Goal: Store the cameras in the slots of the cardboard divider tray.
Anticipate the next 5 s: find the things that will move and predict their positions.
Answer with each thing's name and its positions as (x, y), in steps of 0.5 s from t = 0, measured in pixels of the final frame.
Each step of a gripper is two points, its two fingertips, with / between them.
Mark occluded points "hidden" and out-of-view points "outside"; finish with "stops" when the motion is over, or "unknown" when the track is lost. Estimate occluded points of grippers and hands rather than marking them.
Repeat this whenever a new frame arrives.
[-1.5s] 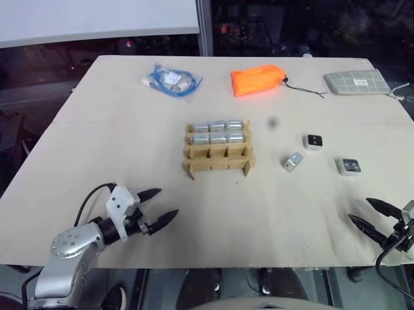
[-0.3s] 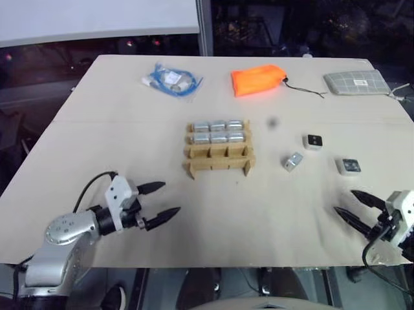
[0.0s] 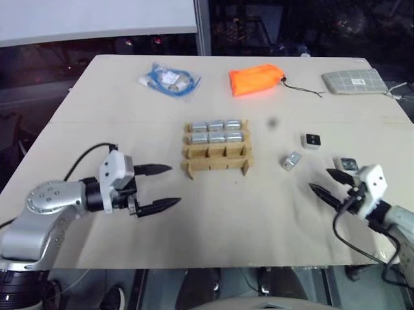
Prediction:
small silver camera: (292, 161) (291, 161) (290, 160) (290, 160) (288, 154) (260, 126) (186, 129) (188, 150) (188, 152) (193, 154) (196, 152)
left gripper: (172, 168)/(182, 198) (173, 159)/(179, 192) (174, 150)/(176, 185) (174, 147)/(174, 183) (172, 148)/(172, 184) (168, 148)/(169, 183) (119, 146)/(133, 174) (113, 152)/(127, 181) (117, 153)/(130, 183) (134, 137)/(144, 171) (195, 120)/(200, 157)
right gripper: (309, 184)/(326, 169) (297, 176)/(314, 163) (285, 168)/(303, 157) (284, 164)/(298, 156) (282, 158)/(294, 150) (254, 132)/(267, 123) (184, 137)/(187, 123) (186, 156)/(188, 143) (186, 158)/(186, 143) (201, 139)/(206, 110) (295, 147)/(316, 130)

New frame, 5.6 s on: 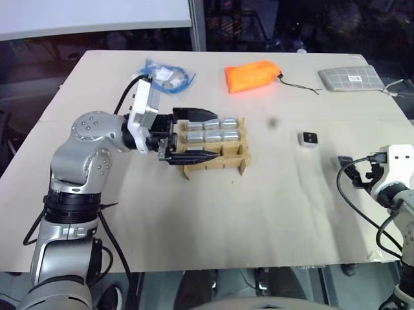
silver camera with glossy face: (343, 164) (343, 162) (341, 159) (316, 145) (284, 146) (251, 147) (246, 140) (230, 134) (221, 146) stops
left gripper: (218, 116)/(220, 154) (215, 114)/(218, 152) (212, 112)/(216, 150) (218, 116)/(224, 144) (232, 132)/(234, 148) (246, 149)/(245, 151) (242, 138)/(243, 143) (225, 128)/(231, 137) (217, 139)/(222, 150) (219, 135)/(221, 147) (219, 136)/(221, 147)
right gripper: (339, 162)/(365, 154) (335, 161)/(356, 153) (331, 160)/(350, 153) (304, 150)/(323, 137) (273, 154)/(285, 135) (241, 159)/(248, 134) (249, 167)/(263, 131) (280, 173)/(295, 141) (306, 184)/(322, 150) (298, 178)/(312, 139) (296, 175)/(310, 138)

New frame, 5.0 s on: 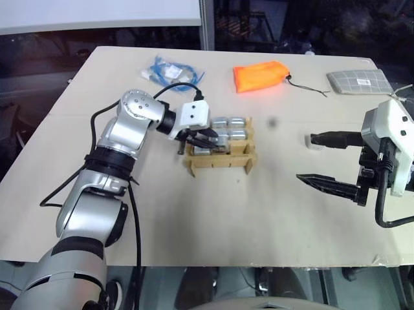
silver camera with glossy face: (221, 144) (220, 148) (220, 152) (219, 152) stops
silver camera with black face: (316, 141) (316, 141) (316, 141) (316, 141) (311, 139) (310, 139) (306, 130) (284, 124) (270, 121) (262, 118) (263, 118)
left gripper: (219, 136)/(221, 147) (218, 138)/(220, 152) (223, 132)/(224, 148) (243, 93)/(246, 112) (240, 78)/(243, 101) (193, 103)/(194, 124) (197, 103)/(200, 124) (224, 107)/(226, 121) (244, 114)/(243, 122) (258, 118)/(255, 122) (261, 116)/(258, 120)
right gripper: (296, 175)/(310, 138) (295, 173)/(310, 137) (295, 172)/(311, 136) (303, 163)/(322, 133) (318, 140)/(338, 133) (300, 143)/(318, 134) (297, 136)/(315, 128) (274, 133)/(292, 118) (259, 132)/(275, 110) (250, 133)/(265, 104) (250, 146)/(270, 107)

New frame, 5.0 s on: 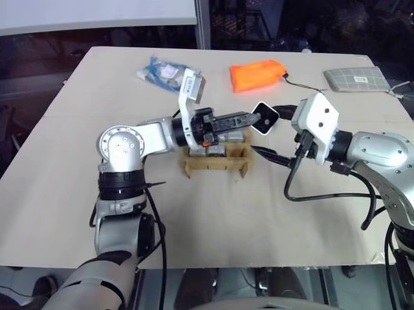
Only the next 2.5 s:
silver camera with black face: (263, 118) (251, 139) (242, 149) (239, 144) (238, 150) (237, 151)
left gripper: (261, 116)/(258, 120) (249, 132)/(252, 143) (240, 141)/(243, 154) (237, 136)/(238, 149) (236, 140)/(236, 155) (234, 139)/(232, 158)
right gripper: (250, 146)/(270, 107) (309, 179)/(320, 139) (320, 176)/(336, 138) (315, 178)/(331, 139) stops

